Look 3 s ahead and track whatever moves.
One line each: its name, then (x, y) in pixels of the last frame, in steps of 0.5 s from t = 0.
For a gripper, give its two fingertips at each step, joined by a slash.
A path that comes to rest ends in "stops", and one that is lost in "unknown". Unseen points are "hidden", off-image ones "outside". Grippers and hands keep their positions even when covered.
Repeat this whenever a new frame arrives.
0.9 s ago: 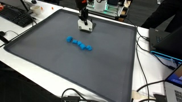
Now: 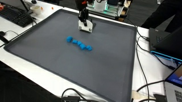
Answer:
gripper: (87, 25)/(86, 26) (86, 20)/(82, 25) (85, 15)/(81, 20) (79, 7)/(77, 11) outside/(79, 2) outside/(89, 0) (81, 1)/(97, 2)

